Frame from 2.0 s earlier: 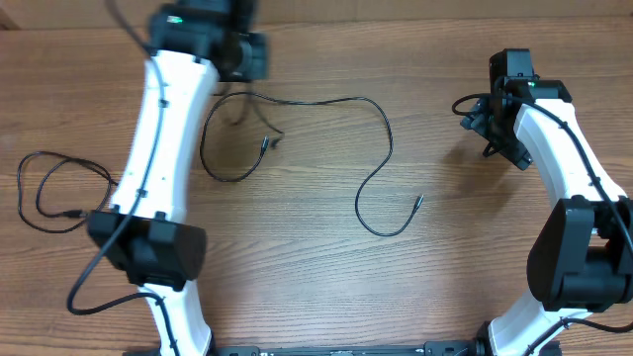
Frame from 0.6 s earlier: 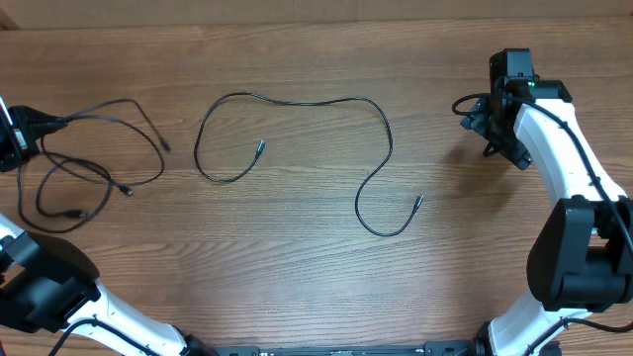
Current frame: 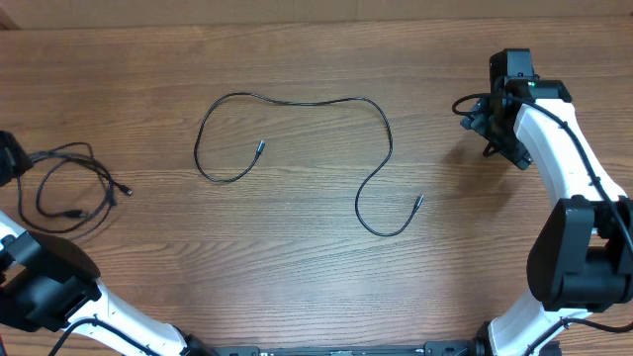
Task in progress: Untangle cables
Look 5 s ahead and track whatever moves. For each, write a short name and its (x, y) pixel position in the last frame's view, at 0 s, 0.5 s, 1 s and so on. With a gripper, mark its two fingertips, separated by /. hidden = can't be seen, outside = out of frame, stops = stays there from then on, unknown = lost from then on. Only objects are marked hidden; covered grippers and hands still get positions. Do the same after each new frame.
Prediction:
robot's left gripper: (30, 168)/(30, 167) (19, 188)/(7, 164) (42, 184)/(50, 135) (139, 118)/(139, 118) (209, 116)/(230, 109) (241, 138)/(243, 138) (260, 161)/(268, 161) (261, 162)/(263, 162) (252, 149)/(265, 150) (260, 149)/(263, 150) (263, 158)/(264, 158)
robot's right gripper: (478, 129)/(518, 157) (478, 129)/(518, 157) (478, 129)/(518, 157) (478, 129)/(518, 157) (479, 111)/(516, 140) (435, 99)/(466, 130) (432, 127)/(465, 159) (434, 119)/(467, 151) stops

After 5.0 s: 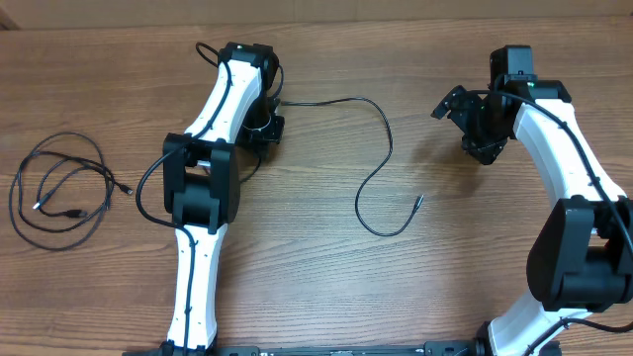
black cable with silver plugs: (309, 157) (334, 164) (347, 167) stops
robot's left gripper: (263, 158)/(264, 158) (329, 169)/(329, 169) (390, 185)/(390, 185) (377, 157)/(393, 161) (337, 175)/(361, 185) (348, 190)/(373, 201) (362, 197)/(389, 212) (338, 177)/(370, 185) (323, 176)/(357, 181) (341, 173)/(389, 174) (333, 174)/(388, 180)
robot's right gripper: (435, 117)/(467, 149) (435, 117)/(467, 149) (435, 117)/(467, 149) (435, 117)/(467, 149) (435, 117)/(467, 149) (435, 117)/(467, 149) (435, 117)/(467, 149) (435, 117)/(467, 149) (505, 122)/(531, 161) (568, 142)/(584, 187) (568, 142)/(584, 187)

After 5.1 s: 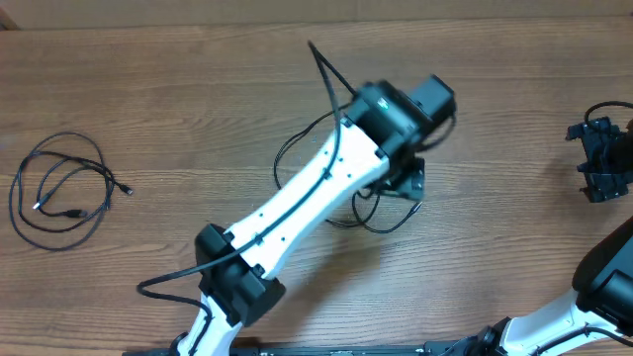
black cable with silver plugs: (348, 166) (348, 166) (348, 166) (342, 165) (342, 165) (345, 163) (347, 157) (348, 150) (347, 142) (337, 135) (293, 126)
robot's left gripper: (341, 181)/(397, 187) (328, 216)/(373, 209) (333, 212)/(361, 204) (322, 180)/(322, 180) (307, 203)/(343, 192) (335, 207)/(341, 204) (311, 188)/(311, 188) (314, 175)/(314, 175) (305, 178)/(305, 178) (295, 135)/(296, 135) (223, 77)/(223, 77)

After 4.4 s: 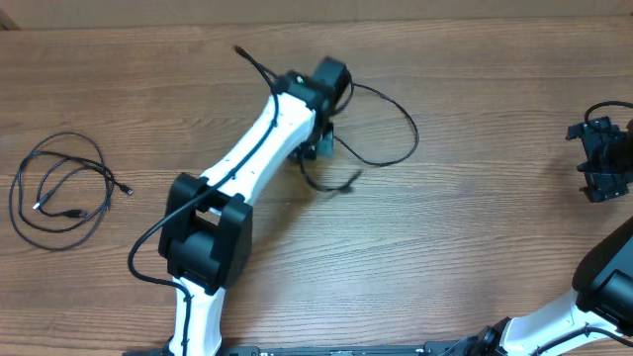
black cable with silver plugs: (346, 136) (302, 128) (257, 120) (260, 118) (263, 126) (265, 126) (263, 127) (257, 130) (256, 133) (263, 134) (264, 135)
robot's left gripper: (299, 149)/(299, 149) (243, 84)/(243, 84) (180, 90)/(180, 89) (246, 131)/(250, 130) (247, 169)/(273, 167) (244, 187)/(272, 181) (243, 186)/(266, 180) (216, 163)/(242, 150) (204, 174)/(233, 170) (220, 160)/(254, 175) (303, 172)/(331, 208)

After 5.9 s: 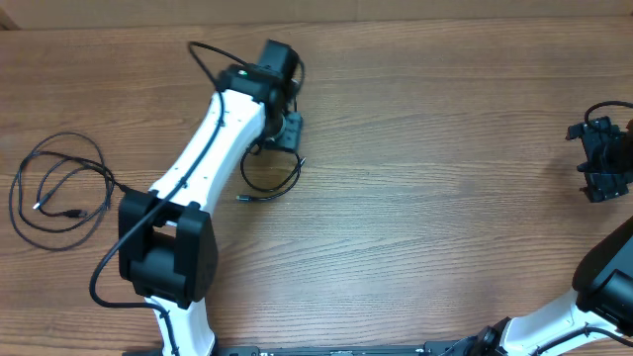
black cable with silver plugs: (264, 137) (261, 136) (260, 143) (258, 152) (257, 157) (257, 158) (257, 161) (256, 163) (254, 163) (250, 164) (243, 163)
robot's left gripper: (259, 137)/(287, 140) (253, 105)/(271, 104) (275, 136)/(278, 136) (266, 174)/(267, 174) (264, 198)/(296, 201) (263, 124)/(265, 124) (258, 150)/(259, 150) (255, 162)/(257, 163) (238, 161)/(248, 161) (235, 166)/(242, 166) (237, 172)/(237, 172)

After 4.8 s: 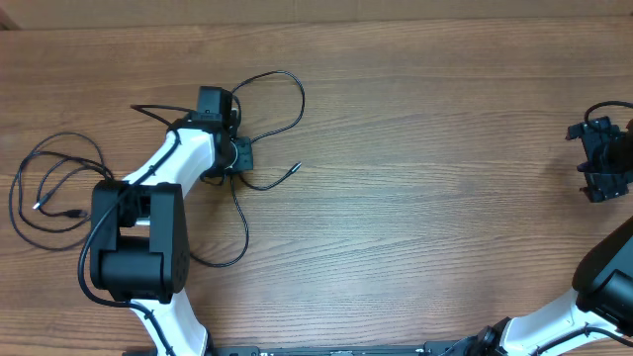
black cable with silver plugs: (244, 164) (240, 162) (186, 131) (120, 137) (94, 153) (92, 160) stops
robot's left gripper: (238, 166)/(238, 166) (234, 154)/(234, 154) (166, 118)/(166, 118) (75, 135)/(75, 135) (28, 167)/(57, 145) (32, 170)/(77, 137) (98, 160)/(136, 129) (171, 165)/(211, 145) (214, 193)/(254, 181) stops

